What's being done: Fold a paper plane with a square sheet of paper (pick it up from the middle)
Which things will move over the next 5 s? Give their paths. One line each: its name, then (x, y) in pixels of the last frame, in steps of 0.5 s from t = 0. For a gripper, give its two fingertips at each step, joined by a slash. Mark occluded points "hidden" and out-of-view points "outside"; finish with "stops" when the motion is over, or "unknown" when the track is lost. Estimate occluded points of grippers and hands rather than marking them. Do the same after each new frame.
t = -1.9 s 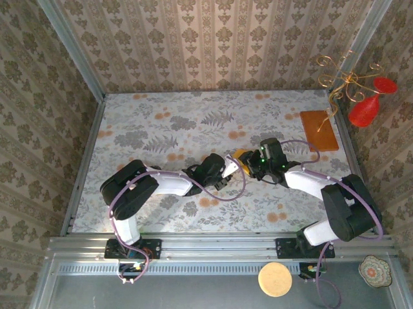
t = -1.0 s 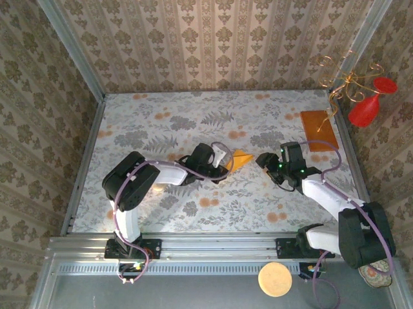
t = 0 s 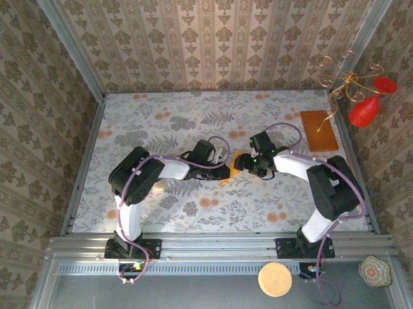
robot's left gripper: (231, 175)/(231, 175) (231, 174)/(231, 174) (230, 174)/(232, 174) (226, 177)/(229, 176) (224, 179)/(226, 178) (224, 180)/(225, 179) (225, 180)/(225, 179) (223, 179)/(226, 179) (219, 181)/(223, 181) (218, 183)/(219, 183) (214, 180)/(218, 180)

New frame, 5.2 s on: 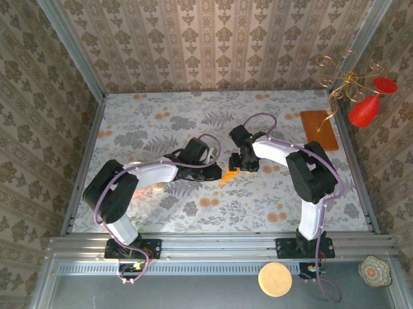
robot's left gripper: (219, 176)/(222, 176) (227, 178)/(227, 178) (225, 180)/(225, 180) (225, 180)/(225, 180) (225, 180)/(225, 180) (225, 180)/(225, 180) (227, 176)/(227, 176) (230, 176)/(230, 176) (225, 183)/(225, 183) (216, 193)/(216, 193) (220, 179)/(220, 179)
robot's right gripper: (236, 169)/(249, 169) (236, 169)/(249, 169) (236, 169)/(249, 169) (242, 165)/(255, 167) (232, 165)/(235, 166) (233, 168)/(237, 169) (235, 169)/(237, 169) (236, 169)/(237, 169) (235, 169)/(236, 169) (234, 168)/(235, 169) (229, 173)/(230, 173)

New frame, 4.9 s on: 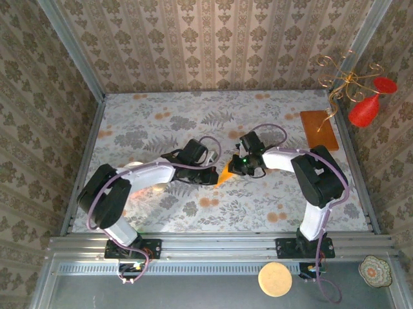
robot's left gripper: (217, 181)/(218, 181) (222, 181)/(222, 181) (222, 181)/(222, 181) (222, 181)/(222, 181) (222, 181)/(223, 181) (222, 181)/(223, 181) (222, 181)/(222, 181) (223, 181)/(224, 181) (223, 181)/(224, 181) (204, 156)/(211, 153) (179, 163)/(195, 160)
robot's right gripper: (230, 171)/(231, 171) (229, 173)/(230, 173) (236, 164)/(238, 164) (243, 164)/(245, 164) (246, 162)/(247, 162) (232, 173)/(232, 174) (229, 174)/(230, 174) (251, 162)/(252, 162) (265, 158)/(266, 159) (247, 156)/(259, 161) (227, 165)/(243, 167)

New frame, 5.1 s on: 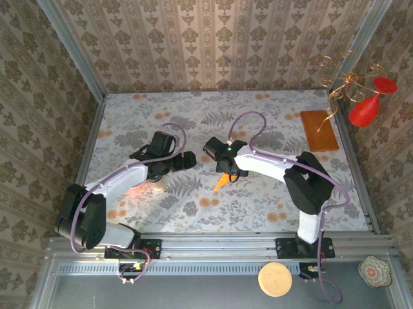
orange folded paper plane: (232, 172) (232, 173) (232, 173) (232, 174) (229, 167) (224, 166) (220, 171) (222, 170) (222, 170) (222, 167) (222, 164)
robot's left gripper: (177, 164)/(193, 161) (175, 168)/(192, 165) (177, 169)/(194, 166) (177, 168)/(194, 165) (178, 165)/(195, 162) (175, 158)/(191, 154) (198, 166)/(210, 163) (210, 168)/(219, 166) (211, 169)/(217, 167) (212, 167)/(213, 167) (206, 162)/(207, 161)
robot's right gripper: (227, 165)/(243, 167) (229, 167)/(245, 168) (232, 168)/(246, 169) (238, 168)/(244, 169) (243, 163)/(243, 163) (221, 159)/(221, 159) (227, 166)/(228, 166) (229, 164)/(229, 165) (229, 164)/(229, 165) (230, 164)/(230, 164) (237, 161)/(238, 161)

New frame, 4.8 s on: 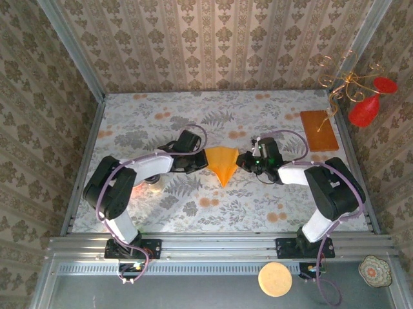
orange folded paper plane: (222, 164) (221, 165) (222, 166) (222, 167) (222, 167) (226, 165) (229, 158) (229, 147) (227, 143) (227, 141) (231, 140)
robot's left gripper: (206, 164)/(206, 164) (209, 163)/(209, 162) (212, 163)/(212, 163) (212, 164)/(213, 164) (213, 165)/(213, 164) (200, 161)/(207, 158) (183, 161)/(197, 158) (179, 161)/(195, 157) (179, 161)/(195, 157) (178, 157)/(193, 153) (154, 134)/(174, 129)
robot's right gripper: (237, 160)/(237, 160) (236, 163)/(241, 166) (226, 173)/(235, 174) (221, 175)/(230, 176) (222, 177)/(229, 178) (230, 173)/(231, 173) (230, 155)/(232, 154) (231, 151)/(237, 150) (229, 152)/(239, 151) (229, 149)/(239, 148) (236, 121)/(254, 122)

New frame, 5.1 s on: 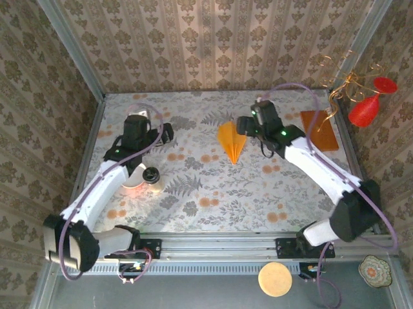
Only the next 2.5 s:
robot's left gripper: (145, 134)/(167, 128) (109, 157)/(132, 149) (114, 156)/(136, 150) (120, 147)/(143, 145) stops
robot's right gripper: (244, 122)/(266, 123) (294, 144)/(318, 153) (290, 147)/(314, 153) (282, 143)/(305, 146) stops

